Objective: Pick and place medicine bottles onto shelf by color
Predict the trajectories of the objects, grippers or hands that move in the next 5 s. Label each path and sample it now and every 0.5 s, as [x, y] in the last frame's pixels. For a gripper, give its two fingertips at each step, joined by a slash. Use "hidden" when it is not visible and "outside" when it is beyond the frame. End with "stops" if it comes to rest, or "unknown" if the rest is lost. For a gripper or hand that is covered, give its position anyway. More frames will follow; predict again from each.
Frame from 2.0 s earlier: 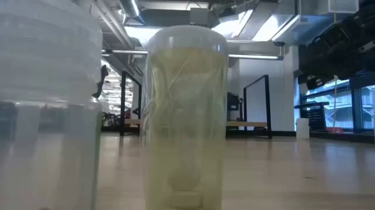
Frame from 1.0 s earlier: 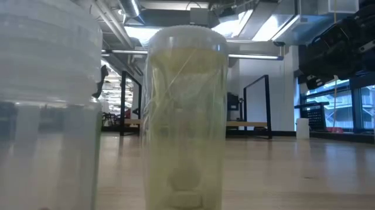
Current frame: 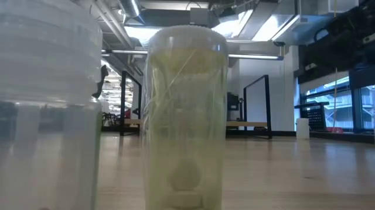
robot's left gripper: [69, 8]/[68, 7] [69, 8]/[68, 7] outside outside outside outside outside outside [130, 15]/[130, 14] [132, 17]/[133, 16] [133, 23]/[133, 22]
robot's right gripper: [302, 49]/[302, 50] [299, 46]/[299, 46] [299, 46]/[299, 46] [299, 46]/[299, 46] [298, 46]/[298, 47] [297, 33]/[297, 33] [294, 25]/[294, 26] [280, 30]/[279, 31] [281, 35]/[280, 36] stops

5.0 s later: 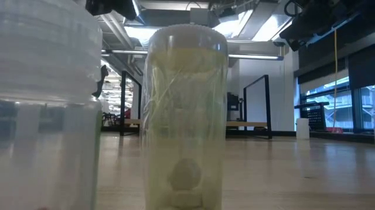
robot's left gripper: [133, 23]/[133, 22] [129, 27]/[132, 22] [117, 37]/[131, 18] [145, 53]/[148, 37] [175, 75]/[171, 63] [186, 100]/[183, 92] [180, 109]/[177, 105] [179, 122]/[175, 121] [179, 122]/[175, 122] [179, 123]/[173, 123] [179, 122]/[174, 125]

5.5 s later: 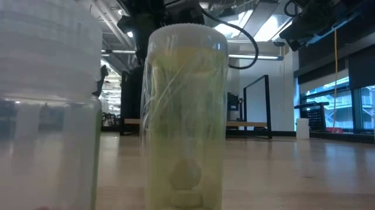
robot's left gripper: [181, 127]/[177, 129] [178, 136]/[176, 137] [175, 131]/[174, 131] [172, 84]/[174, 82] [169, 61]/[171, 58] [163, 58]/[166, 57] [172, 61]/[175, 60] [169, 79]/[172, 78] [165, 84]/[168, 83] [166, 91]/[169, 91] [162, 97]/[165, 97]
robot's right gripper: [280, 35]/[280, 36] [280, 35]/[280, 35] [280, 35]/[280, 35] [280, 35]/[280, 35] [280, 35]/[280, 35] [280, 35]/[280, 35] [274, 28]/[274, 29] [262, 28]/[262, 29] [261, 33]/[261, 33] stops

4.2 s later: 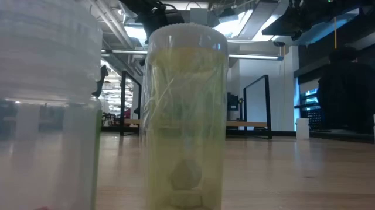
robot's left gripper: [168, 84]/[171, 83] [164, 97]/[167, 96] [161, 98]/[163, 98] [163, 98]/[164, 98] [161, 107]/[163, 107] [160, 107]/[162, 108] [159, 109]/[161, 109] [161, 113]/[162, 113] stops

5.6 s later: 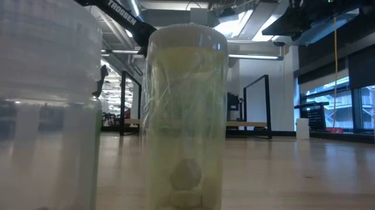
robot's left gripper: [159, 113]/[162, 113] [159, 113]/[162, 113] [159, 113]/[162, 113] [159, 116]/[162, 117] [158, 116]/[162, 117] [156, 115]/[162, 116] [153, 114]/[159, 115] [151, 109]/[157, 110] [152, 88]/[158, 90] [152, 50]/[159, 50] [145, 20]/[149, 15]

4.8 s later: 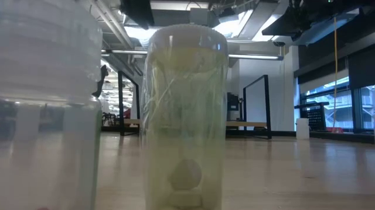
robot's left gripper: [146, 29]/[152, 26] [140, 12]/[143, 2] outside outside outside outside outside stops
robot's right gripper: [261, 33]/[261, 33] [261, 33]/[261, 33] [261, 33]/[261, 33] [262, 16]/[262, 16] [245, 3]/[245, 4] outside outside outside/[220, 3] [218, 33]/[208, 42] [216, 56]/[206, 65] [216, 57]/[205, 67]

